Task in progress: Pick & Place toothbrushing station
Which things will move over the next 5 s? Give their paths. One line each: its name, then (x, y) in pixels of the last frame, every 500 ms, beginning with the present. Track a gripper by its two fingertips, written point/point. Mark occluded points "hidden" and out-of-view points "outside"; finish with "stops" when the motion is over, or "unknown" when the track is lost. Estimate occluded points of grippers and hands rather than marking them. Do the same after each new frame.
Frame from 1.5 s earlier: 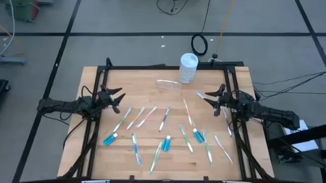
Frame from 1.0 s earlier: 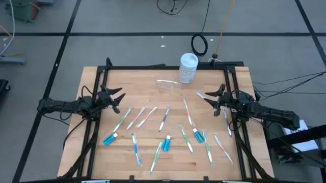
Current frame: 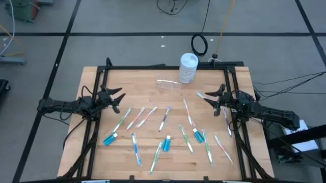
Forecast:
green and white toothbrush: (122, 120) (122, 120) (122, 120) (122, 120) (122, 120) (122, 120) (122, 120) (122, 120) (123, 117) (130, 100) (138, 83)
robot's left gripper: (123, 89)/(126, 94) (123, 89)/(126, 94) (121, 91)/(124, 95) (122, 101)/(125, 106) (120, 111)/(124, 115) (122, 113)/(126, 117) (123, 114)/(127, 117) (127, 110)/(130, 114) (125, 114)/(129, 117) (130, 111)/(130, 112) (143, 81)/(143, 81)

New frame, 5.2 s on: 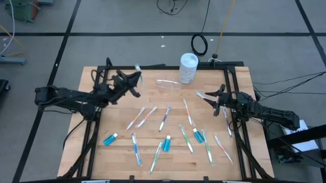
green and white toothbrush: (141, 76) (153, 70) (160, 69) (158, 74) (158, 78) (158, 82) stops
robot's left gripper: (141, 71)/(141, 71) (154, 64)/(154, 64) (162, 66)/(162, 66) (159, 67)/(160, 68) (155, 69)/(158, 72) (150, 85)/(153, 90) (139, 106)/(141, 110) (115, 129)/(117, 132) (114, 131)/(116, 135) stops

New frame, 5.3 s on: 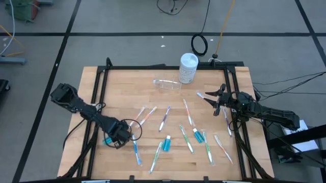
small blue mouthwash bottle: (110, 139) hidden (165, 84) (169, 83) (166, 81) (166, 78) (165, 80) stops
robot's left gripper: (115, 134)/(117, 136) (143, 110)/(144, 114) (166, 79)/(168, 82) (169, 81)/(171, 83) (165, 72)/(167, 74) (166, 72)/(168, 74) (164, 74)/(167, 77) (164, 74)/(167, 77) (162, 69)/(165, 72) (157, 67)/(159, 71) (168, 75)/(170, 79)

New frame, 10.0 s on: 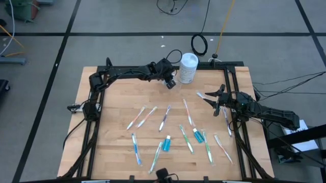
orange and white toothbrush: (188, 112) (188, 112) (188, 112) (188, 112) (188, 112) (188, 112) (188, 112) (188, 112) (188, 111) (186, 108) (181, 98)
robot's left gripper: (171, 74)/(173, 77) (172, 69)/(174, 73) (173, 70)/(175, 74) (168, 74)/(170, 78) (160, 69)/(162, 74) (138, 70)/(140, 75) (133, 81)/(135, 85) (134, 75)/(137, 79) stops
robot's right gripper: (204, 99)/(205, 95) (204, 99)/(205, 95) (204, 99)/(205, 95) (204, 99)/(205, 95) (205, 97)/(206, 92) (210, 89)/(212, 85) (206, 89)/(207, 86) (183, 102)/(185, 99) (180, 107)/(183, 104) (181, 106)/(182, 105) (171, 88)/(171, 88)

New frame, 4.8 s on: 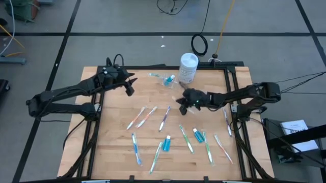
orange and white toothbrush: (183, 105) (178, 88) (173, 76) (173, 79) (174, 79) (175, 77) stops
robot's left gripper: (135, 74)/(137, 78) (136, 75)/(138, 80) (136, 75)/(138, 80) (136, 76)/(138, 80) (136, 76)/(138, 80) (136, 76)/(138, 80) (137, 85)/(139, 89) (137, 102)/(139, 105) (136, 111)/(138, 114) (139, 112)/(141, 116) (140, 112)/(140, 114)
robot's right gripper: (176, 100)/(176, 100) (173, 75)/(173, 75) (169, 69)/(169, 69) (171, 73)/(171, 73) (172, 75)/(174, 73) (173, 80)/(176, 76) (173, 90)/(177, 86) (176, 95)/(178, 90) stops

